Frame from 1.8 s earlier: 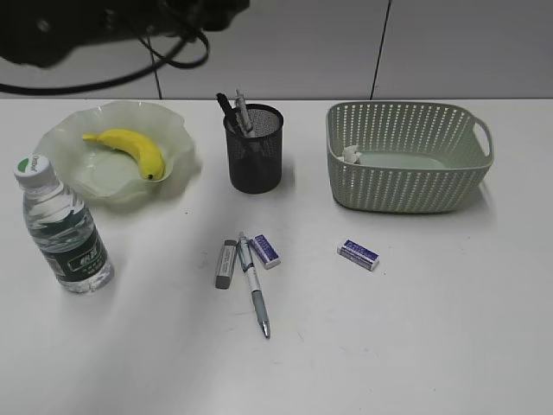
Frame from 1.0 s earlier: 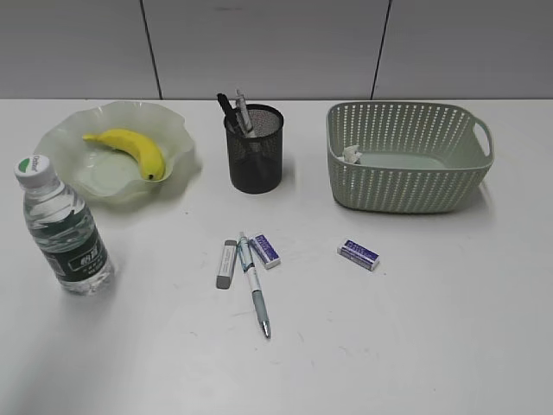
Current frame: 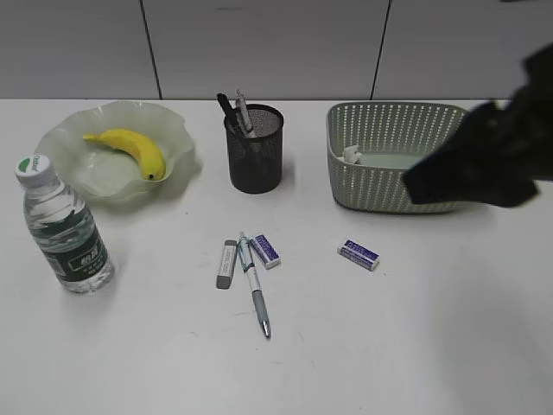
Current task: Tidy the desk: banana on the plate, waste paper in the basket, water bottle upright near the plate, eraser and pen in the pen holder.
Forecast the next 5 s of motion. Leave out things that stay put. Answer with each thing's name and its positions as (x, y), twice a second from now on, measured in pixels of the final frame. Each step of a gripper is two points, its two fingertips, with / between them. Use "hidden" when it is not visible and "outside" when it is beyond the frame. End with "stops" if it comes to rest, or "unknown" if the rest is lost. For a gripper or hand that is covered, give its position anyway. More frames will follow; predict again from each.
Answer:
white and grey-blue pen: (254, 284) (254, 284) (256, 283) (261, 280) (238, 134) (234, 61) (249, 82) (260, 106) (261, 132) stops
long grey eraser: (226, 264) (226, 264) (217, 269) (201, 277) stops
robot's right gripper: (410, 188)/(441, 173) (241, 254)/(272, 241) (230, 286)/(258, 275) (257, 293)/(265, 289) (235, 135)/(245, 132) (248, 45)/(257, 44) (249, 83)/(257, 82) (251, 103)/(261, 101) (262, 95)/(301, 88) (316, 76)/(351, 59) (503, 206)/(534, 186)

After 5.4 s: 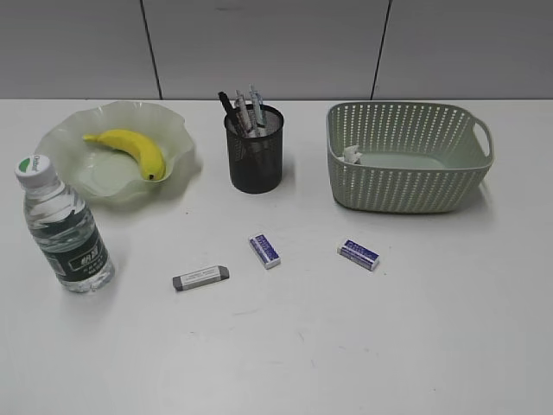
long grey eraser: (200, 278) (200, 278) (200, 278) (201, 277) (202, 276) (204, 275) (222, 188) (243, 102) (248, 124) (253, 163) (253, 164)
robot's left gripper: outside outside (189, 198)/(215, 205) (208, 232)/(222, 254) (193, 261)/(206, 291) (207, 268)/(211, 277) (238, 187)/(243, 195) (264, 69)/(273, 73) (264, 99)/(277, 104) (250, 51)/(274, 58) outside/(174, 5)

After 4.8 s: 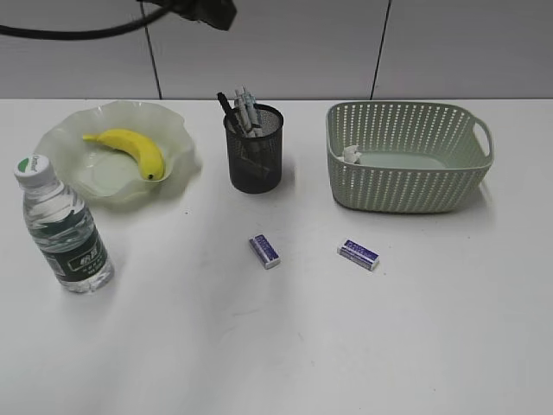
purple and white eraser: (359, 255) (359, 255) (359, 255) (359, 255) (359, 255) (359, 255) (357, 257) (335, 205) (299, 117) (270, 103) (257, 137)
robot's left gripper: (194, 12)/(222, 20) outside/(15, 18) outside stops
robot's right gripper: outside outside outside (332, 31)/(341, 9) (373, 201)/(401, 174) (349, 251)/(375, 229) (340, 264)/(362, 246) (345, 254)/(355, 245) (291, 80)/(305, 76) (249, 89)/(262, 85) (240, 100)/(268, 93)

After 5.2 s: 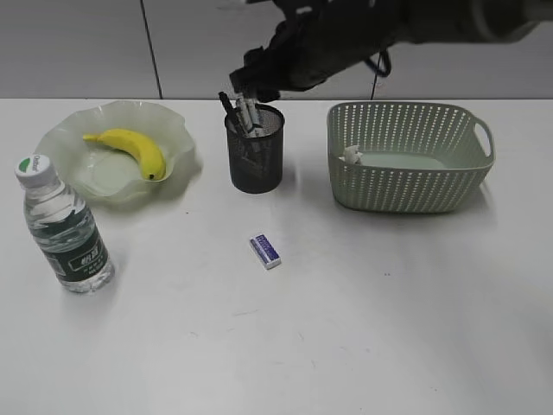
purple and white eraser: (264, 251) (264, 251) (264, 251) (264, 251) (264, 251) (264, 251) (264, 251) (268, 240) (267, 164) (256, 113) (255, 130)
robot's left gripper: outside outside outside outside (141, 150)/(164, 154) (250, 211)/(279, 207) (251, 248)/(286, 243) (261, 250)/(274, 248) (263, 151)/(277, 148) (251, 103)/(263, 99) (245, 114)/(269, 108)
robot's right gripper: (246, 90)/(276, 80) (370, 126)/(407, 106) outside outside stops

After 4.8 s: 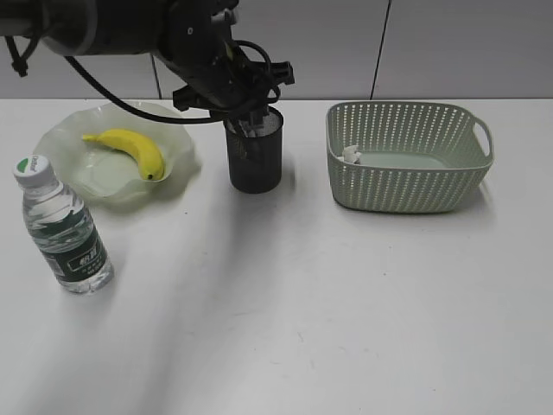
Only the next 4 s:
purple and white eraser: (256, 122) (253, 149) stops
robot's left gripper: (249, 114)/(265, 110) (225, 80)/(253, 72) outside outside stops

